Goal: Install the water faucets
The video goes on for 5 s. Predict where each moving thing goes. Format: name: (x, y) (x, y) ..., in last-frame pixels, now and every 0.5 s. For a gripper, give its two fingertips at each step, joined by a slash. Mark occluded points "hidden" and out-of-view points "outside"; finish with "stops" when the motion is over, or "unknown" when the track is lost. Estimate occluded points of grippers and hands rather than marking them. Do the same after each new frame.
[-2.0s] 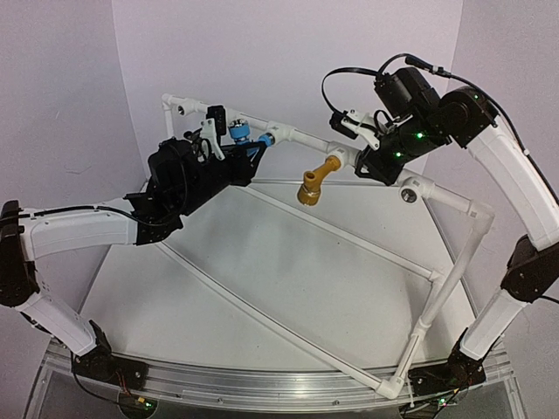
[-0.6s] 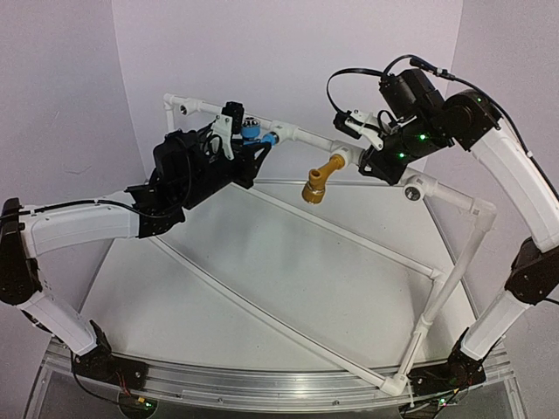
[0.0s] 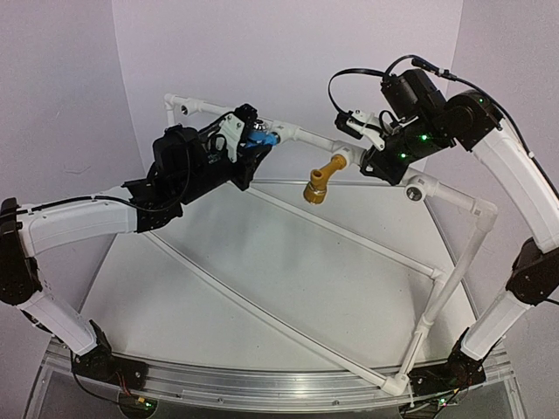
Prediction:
blue faucet with chrome knob: (260, 138) (262, 140) (264, 143) (267, 148) (268, 151) (268, 150) (268, 147) (266, 138) (260, 136) (262, 135) (269, 133)
left gripper: (266, 142)/(272, 148) (266, 142)/(271, 150) (266, 142)/(269, 152) (267, 140)/(267, 154) (268, 141)/(266, 155) (268, 141)/(266, 155) (268, 140)/(268, 153) (269, 138)/(275, 146) (272, 137)/(279, 139) (275, 136)/(281, 138) (277, 135)/(283, 141)

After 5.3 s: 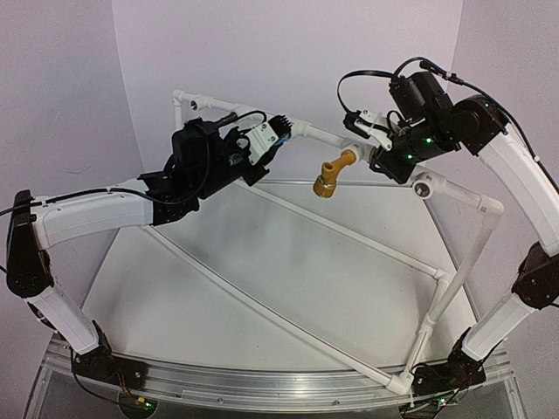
blue faucet with chrome knob: (273, 135) (266, 141) (262, 145) stops
left gripper: (276, 135)/(283, 144) (270, 139)/(276, 151) (262, 131)/(282, 167) (250, 126)/(275, 170) (233, 140)/(251, 169) (216, 162)/(223, 168) (231, 152)/(242, 179) (246, 142)/(261, 188) (256, 128)/(275, 166) (256, 129)/(271, 157) (257, 135)/(266, 158)
right gripper: (369, 168)/(382, 153) (366, 171)/(379, 156) (365, 171)/(377, 156) (363, 173)/(375, 158) (362, 174)/(374, 159) (361, 174)/(373, 159) (356, 173)/(369, 158) stops

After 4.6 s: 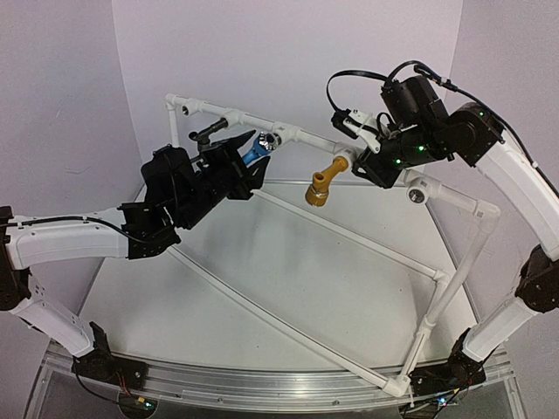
blue faucet with chrome knob: (259, 148) (262, 148) (264, 149) (264, 149) (265, 148) (266, 150) (269, 152) (272, 156) (272, 160) (255, 143) (258, 160)
left gripper: (256, 130)/(270, 156) (258, 136)/(266, 158) (259, 139)/(265, 158) (261, 138)/(265, 158) (262, 137)/(264, 157) (265, 138)/(263, 158) (270, 141)/(264, 157) (276, 148)/(268, 159) (278, 155)/(270, 166) (260, 136)/(254, 146) (261, 152)/(257, 169)

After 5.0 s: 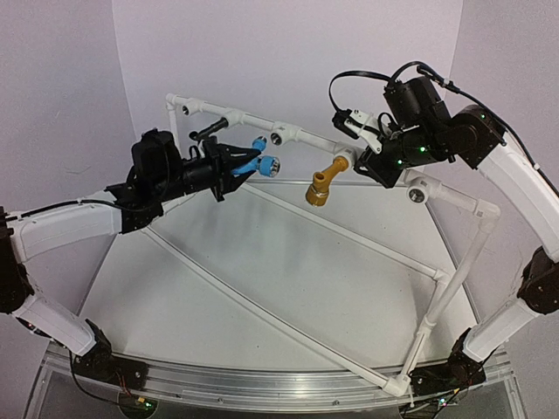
blue faucet with chrome knob: (258, 161) (257, 158) (257, 155) (267, 169) (279, 186) (283, 197) (277, 199) (274, 196) (308, 143) (297, 141) (279, 164)
left gripper: (261, 152)/(257, 169) (260, 148)/(257, 167) (259, 145)/(258, 165) (273, 158)/(270, 178) (289, 173)/(283, 194) (297, 184)/(289, 204) (287, 162)/(282, 206) (271, 137)/(269, 201) (177, 119)/(182, 126) (236, 128)/(237, 170) (271, 149)/(270, 185)
right gripper: (354, 171)/(366, 156) (354, 171)/(366, 156) (354, 171)/(366, 156) (340, 178)/(347, 153) (324, 186)/(326, 149) (312, 199)/(306, 159) (301, 200)/(297, 172) (293, 195)/(293, 179) (321, 168)/(328, 147) (311, 175)/(319, 152) (296, 196)/(303, 173)

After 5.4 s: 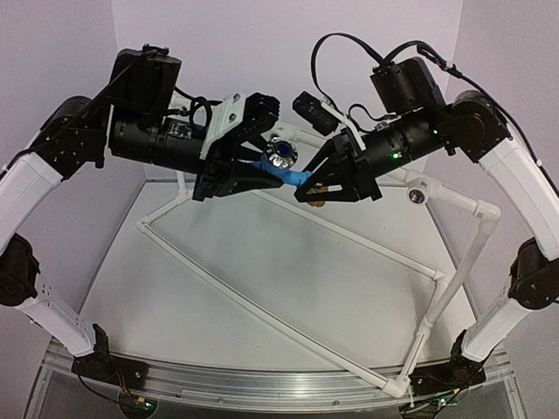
blue faucet with chrome knob: (280, 165) (266, 156) (251, 147) (238, 137) (245, 144) (253, 148) (254, 141) (257, 138) stops
left gripper: (278, 161)/(283, 183) (265, 155)/(270, 171) (252, 148)/(258, 158) (240, 141)/(246, 145) (248, 148)/(254, 152) (256, 151)/(262, 155) (256, 143)/(263, 148) (260, 139)/(266, 143) stops
right gripper: (295, 196)/(302, 173) (320, 192)/(327, 169) (345, 187)/(352, 166) (366, 182)/(373, 163) (365, 175)/(376, 159) stops

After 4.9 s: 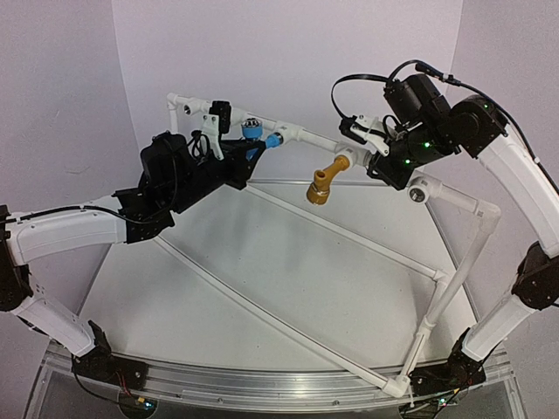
blue faucet with chrome knob: (258, 138) (260, 136) (260, 137) (261, 138) (263, 137) (264, 139) (265, 142) (266, 147) (267, 151) stops
left gripper: (260, 141)/(266, 145) (262, 139)/(268, 144) (263, 140)/(269, 145) (264, 141)/(270, 146) (265, 141)/(271, 145) (266, 142)/(272, 147) (266, 143)/(272, 150) (264, 145)/(268, 156) (263, 147)/(263, 160) (263, 149)/(261, 163) (263, 151)/(260, 165)

